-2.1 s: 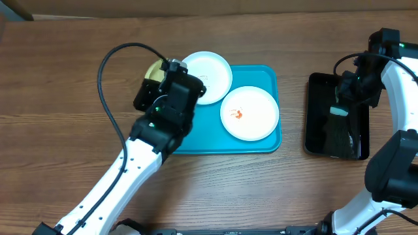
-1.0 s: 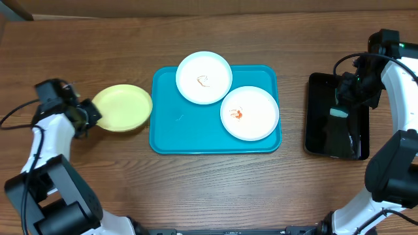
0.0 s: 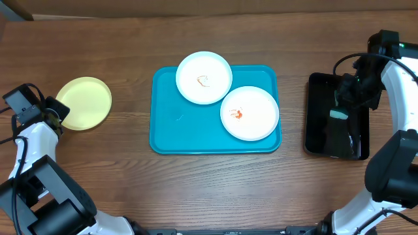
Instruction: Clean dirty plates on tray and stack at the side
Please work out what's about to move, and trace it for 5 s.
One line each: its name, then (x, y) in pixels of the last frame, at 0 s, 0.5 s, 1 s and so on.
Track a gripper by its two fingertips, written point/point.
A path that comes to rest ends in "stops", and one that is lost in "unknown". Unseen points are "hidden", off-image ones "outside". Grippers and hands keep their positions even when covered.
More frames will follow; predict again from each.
green sponge: (339, 109) (338, 110) (338, 111) (336, 113) (331, 119) (324, 127) (324, 124) (327, 116) (324, 128) stops
robot's left gripper: (48, 118)/(57, 107) (73, 117)/(86, 102) (142, 89)/(167, 80) (150, 92)/(177, 86) (152, 84)/(178, 78) (161, 87)/(186, 82) (161, 88)/(186, 84) stops
robot's right gripper: (341, 107)/(341, 107) (337, 107)/(344, 110) (337, 107)/(343, 109) (340, 108)/(340, 108) (332, 116)/(332, 117) (326, 123)/(326, 123) (326, 112)/(327, 112) (327, 117)/(327, 118) (329, 115)/(330, 115) (327, 121)/(327, 121) (326, 121)/(326, 121)

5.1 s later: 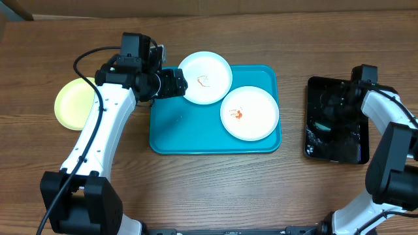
white plate: (204, 78) (204, 78) (204, 78) (206, 80) (209, 86) (203, 100) (200, 106) (201, 108) (201, 109) stops
pinkish plate with red stain: (250, 114) (250, 114) (250, 114) (250, 116) (251, 123) (255, 126) (257, 128) stops
green sponge: (323, 124) (327, 116) (329, 119) (329, 121) (323, 118) (294, 99) (240, 92) (203, 104) (195, 110) (199, 113) (213, 110)
robot's left gripper: (161, 90)/(186, 86) (159, 89)/(187, 84) (169, 77)/(192, 72) (179, 81)/(190, 77) (184, 97)/(184, 97) (176, 112)/(177, 112) (174, 115)/(174, 115) (175, 115)/(175, 115) (175, 115)/(175, 115) (176, 114)/(176, 114) (179, 115)/(179, 115)
robot's right gripper: (325, 120)/(326, 121) (329, 113)/(330, 114) (330, 117)/(331, 117) (330, 119)/(331, 119) (330, 119)/(331, 119) (310, 98)/(310, 98) (239, 99)/(240, 99) (205, 109)/(206, 108) (198, 114)/(198, 114) (201, 117)/(201, 117) (219, 120)/(219, 120)

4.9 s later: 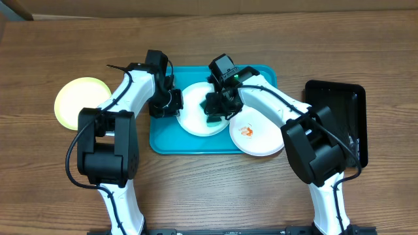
white plate: (204, 109) (205, 105) (201, 109) (202, 110) (203, 110) (204, 110) (202, 109) (192, 99) (178, 83) (175, 68) (175, 65)
pinkish plate with red stain: (259, 129) (263, 129) (263, 129) (264, 127) (265, 125) stops
green sponge: (212, 110) (216, 106) (205, 102) (203, 101) (203, 101) (204, 105) (218, 115) (277, 85) (318, 77) (328, 80) (328, 80)
robot's left gripper: (178, 115)/(178, 115) (179, 114)/(179, 114) (175, 115)/(175, 115) (178, 117)/(178, 117) (180, 115)/(180, 115) (177, 115)/(177, 115) (177, 115)/(177, 115) (166, 102)/(166, 102) (142, 82)/(142, 82) (151, 68)/(151, 68) (150, 66)/(150, 66)
robot's right gripper: (216, 117)/(217, 117) (220, 105)/(220, 105) (208, 104)/(208, 103) (215, 122)/(215, 122) (225, 100)/(226, 100) (199, 117)/(200, 117) (217, 117)/(218, 117) (277, 71)/(277, 71) (324, 80)/(324, 80) (330, 81)/(330, 81) (330, 81)/(330, 81)

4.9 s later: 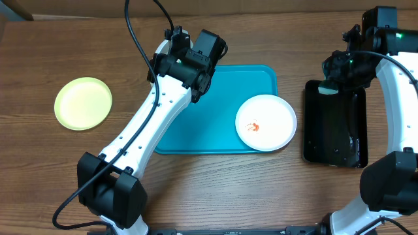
white plate: (175, 62) (173, 77) (133, 80) (92, 87) (84, 101) (78, 113) (79, 112) stops
robot's left gripper: (150, 66)/(150, 66) (145, 77)/(145, 77) (116, 92)/(116, 92) (71, 112)/(71, 112) (58, 126)/(58, 126) (62, 139)/(66, 131) (67, 126)/(71, 118) (85, 113)/(86, 113) (89, 116)/(89, 116) (88, 113)/(88, 113) (86, 111)/(89, 109)

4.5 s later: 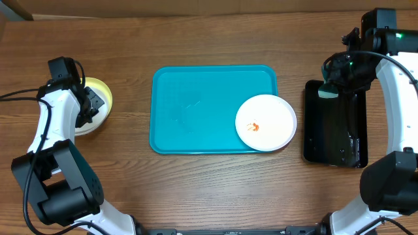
white plate: (79, 111) (81, 110) (82, 110) (91, 112) (103, 115) (108, 120) (107, 124) stops
robot's left gripper: (88, 113)/(88, 113) (86, 111)/(89, 109) (94, 121)/(96, 119) (100, 133)/(100, 133) (101, 138)/(101, 138) (103, 145)/(103, 145) (104, 150)/(104, 150) (104, 151)/(104, 151) (103, 152)/(105, 150) (99, 148)/(103, 145) (77, 140)/(103, 122)

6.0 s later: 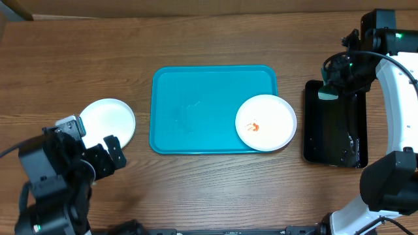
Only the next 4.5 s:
green sponge: (328, 86) (328, 86) (328, 89) (321, 94) (315, 97) (314, 106) (315, 121) (318, 127) (322, 122) (322, 128)
robot's left gripper: (81, 155)/(119, 141) (83, 141)/(122, 131) (108, 126)/(144, 127) (123, 125)/(158, 129) (129, 123)/(162, 125) (130, 121)/(162, 122) (144, 117)/(176, 121) stops
robot's right gripper: (329, 86)/(330, 86) (330, 86)/(330, 87) (330, 90)/(330, 90) (326, 97)/(327, 97) (311, 98)/(311, 98) (331, 94)/(331, 94) (325, 117)/(325, 117) (317, 127)/(318, 127) (326, 119)/(326, 119) (324, 128)/(324, 128)

